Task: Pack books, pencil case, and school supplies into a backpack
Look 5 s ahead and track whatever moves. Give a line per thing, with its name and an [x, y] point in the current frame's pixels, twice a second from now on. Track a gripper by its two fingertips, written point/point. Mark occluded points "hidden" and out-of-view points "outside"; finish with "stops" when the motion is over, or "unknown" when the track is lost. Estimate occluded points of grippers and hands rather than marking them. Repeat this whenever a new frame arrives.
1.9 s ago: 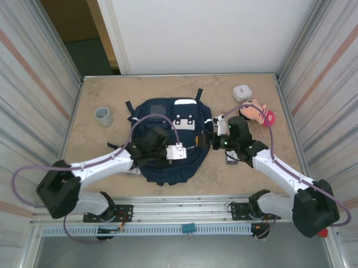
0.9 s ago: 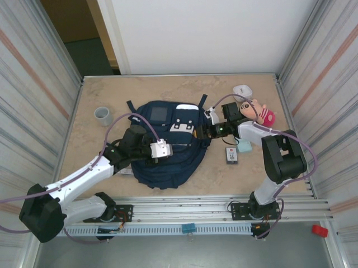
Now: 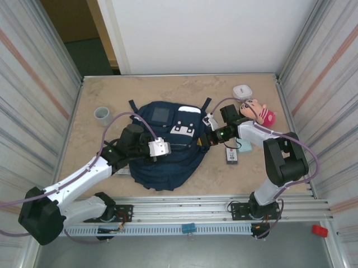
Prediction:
robot's left gripper: [167, 148]/[167, 149] [167, 148]/[167, 148] [167, 146]/[167, 147] [167, 145]/[167, 146] [166, 140]/[166, 140] [169, 139]/[170, 139] [174, 136]/[174, 136] [183, 131]/[183, 132] [175, 136]/[175, 136] [174, 140]/[174, 140] [165, 131]/[171, 139]
robot's right gripper: [199, 142]/[199, 142] [197, 145]/[199, 145] [200, 143]/[202, 143] [199, 145]/[200, 145] [198, 145]/[198, 145] [193, 152]/[193, 152] [197, 142]/[197, 142] [190, 149]/[193, 149] [195, 139]/[201, 143] [183, 131]/[188, 138] [178, 132]/[179, 133]

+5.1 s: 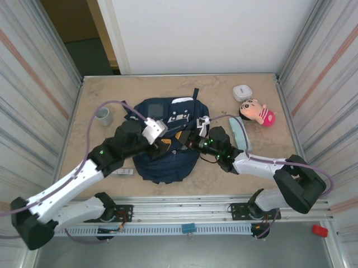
navy blue backpack: [169, 138] [167, 139] [166, 139] [166, 139] [165, 138] [165, 138] [165, 137] [167, 136] [178, 133] [176, 135] [176, 136]
robot's left gripper: [163, 133]/[169, 141] [159, 157]/[168, 162] [163, 153]/[164, 153] [164, 155]/[173, 159] [167, 152]/[172, 154] [167, 153]/[167, 153] [168, 155]/[168, 155] [160, 151]/[160, 152] [157, 153]/[162, 155] [171, 152]/[180, 156] [176, 151]/[176, 151]
robot's right gripper: [177, 133]/[178, 134] [172, 136]/[173, 137] [172, 136]/[173, 136] [170, 135]/[171, 135] [171, 135]/[172, 136] [174, 134]/[175, 134] [171, 132]/[176, 134] [175, 132]/[176, 132] [187, 124]/[188, 125] [182, 127]/[183, 128] [182, 128]/[183, 128]

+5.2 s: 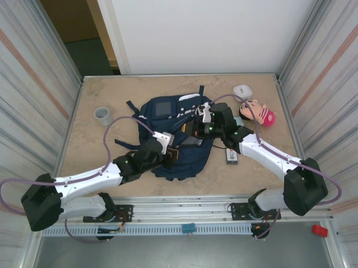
navy blue backpack: [176, 136] [176, 136] [180, 135] [183, 134] [186, 135] [186, 136] [184, 139] [183, 138] [180, 133] [175, 124] [176, 124]
robot's left gripper: [176, 151]/[176, 151] [179, 153]/[179, 153] [168, 153]/[168, 153] [173, 153]/[173, 153] [161, 147]/[162, 147] [164, 149]/[164, 150] [148, 136]/[149, 136] [138, 125]/[149, 123] [128, 131]/[141, 129] [131, 138]/[143, 135] [139, 142]/[152, 139]
robot's right gripper: [183, 127]/[184, 128] [177, 133]/[179, 134] [192, 124]/[192, 124] [177, 137]/[181, 139] [189, 125]/[189, 126] [179, 133]/[181, 134] [182, 125]/[183, 125] [185, 118]/[186, 119] [167, 109]/[168, 109] [162, 126]/[175, 128] [227, 118]/[245, 122]

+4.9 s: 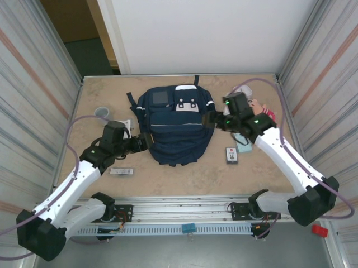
navy blue backpack: [176, 124] [176, 124] [176, 124] [176, 124] [176, 124] [176, 124] [178, 136] stops
light blue pencil case: [240, 135] [240, 135] [239, 135] [237, 132] [240, 122] [233, 126] [213, 139] [201, 161] [188, 137] [174, 134] [173, 133]
robot's left gripper: [137, 141]/[150, 138] [144, 143]/[157, 140] [146, 142]/[159, 139] [153, 126]/[166, 129] [172, 122]/[178, 137] [173, 130]/[173, 130] [174, 120]/[174, 120] [169, 113]/[170, 113] [172, 113]/[172, 114] stops
robot's right gripper: [208, 118]/[225, 121] [243, 132]/[261, 137] [232, 137]/[250, 139] [232, 134]/[244, 135] [235, 125]/[247, 127] [229, 126]/[240, 128] [209, 142]/[218, 142] [197, 163]/[207, 164] [186, 132]/[195, 139] [183, 138]/[192, 145] [175, 142]/[179, 145]

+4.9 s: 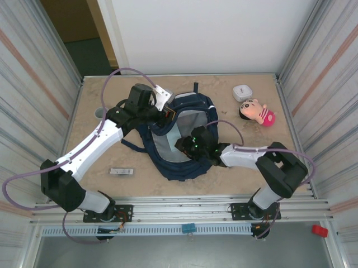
light blue pencil case: [173, 134] [170, 129] [167, 125] [163, 121] [160, 120] [158, 119] [158, 119] [158, 119] [159, 120] [162, 123] [162, 123]
small black and white box: hidden hidden hidden [228, 158] [228, 158] [226, 160] [226, 161] [225, 159] [212, 150] [190, 142] [181, 143]
robot's left gripper: [173, 112]/[174, 113] [174, 115]/[175, 115] [165, 111]/[165, 112] [164, 113]/[165, 113] [158, 111]/[158, 111] [156, 110]/[157, 110] [157, 110]/[158, 110] [158, 110]/[158, 111] [165, 114]/[165, 114] [168, 116]/[169, 116] [168, 114]/[168, 115]
robot's right gripper: [176, 143]/[181, 147] [165, 131]/[169, 135] [177, 130]/[189, 134] [218, 144]/[237, 145] [219, 150]/[237, 152] [217, 157]/[234, 160] [219, 160]/[234, 160] [221, 159]/[232, 160] [205, 147]/[216, 147] [184, 135]/[199, 136] [181, 148]/[190, 150]

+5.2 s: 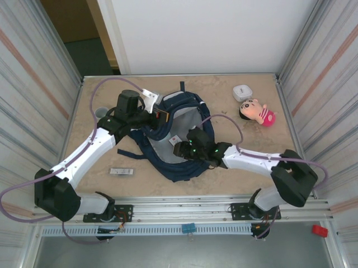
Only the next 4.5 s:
small black and white box: [177, 143] hidden [181, 132] [179, 130] [178, 127] [177, 124] [177, 123] hidden hidden hidden
robot's left gripper: [168, 114]/[168, 114] [168, 114]/[168, 114] [168, 114]/[168, 114] [167, 114]/[168, 114] [168, 114]/[168, 114] [168, 114]/[169, 115] [174, 119]/[174, 119] [181, 151]/[182, 152] [158, 124]/[171, 132] [137, 132]/[151, 133]
robot's right gripper: [175, 148]/[184, 151] [164, 143]/[171, 145] [178, 126]/[185, 130] [180, 132]/[186, 134] [178, 135]/[183, 137] [179, 121]/[183, 124] [197, 122]/[203, 125] [209, 128]/[219, 129] [185, 151]/[197, 138] [172, 170]/[175, 157]

